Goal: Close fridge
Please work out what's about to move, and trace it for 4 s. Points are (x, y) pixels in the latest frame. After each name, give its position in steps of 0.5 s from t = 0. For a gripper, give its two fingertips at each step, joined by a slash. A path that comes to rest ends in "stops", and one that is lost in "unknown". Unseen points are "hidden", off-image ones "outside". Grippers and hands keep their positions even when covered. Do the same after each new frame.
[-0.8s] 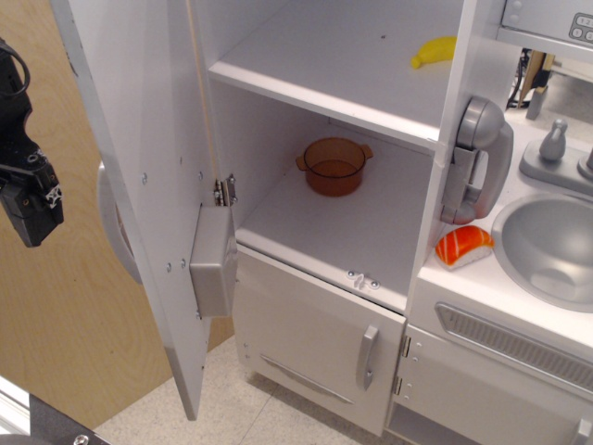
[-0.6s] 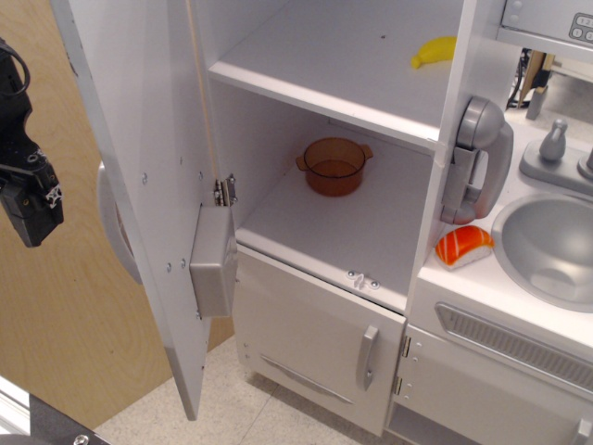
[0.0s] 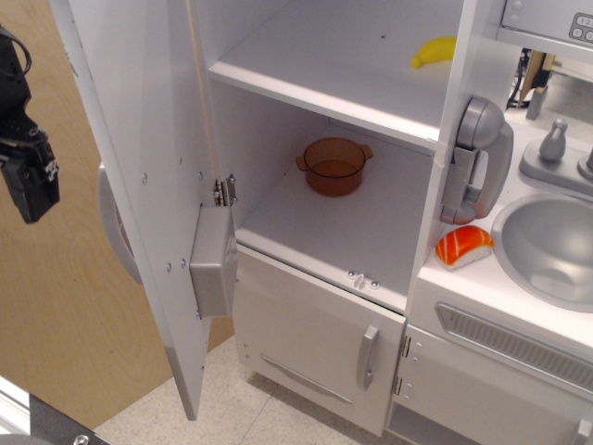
white fridge door with dispenser: (156, 156) (164, 158) (198, 162) (267, 165) (311, 154) (319, 148) (323, 143) stops
black robot gripper: (0, 211)/(31, 222) (27, 163)/(82, 172) (76, 135)/(144, 145) (153, 132)/(220, 143) (202, 102)/(269, 112) (213, 89)/(277, 96) (217, 78)/(281, 83) (211, 85)/(276, 92) (198, 106)/(264, 115)

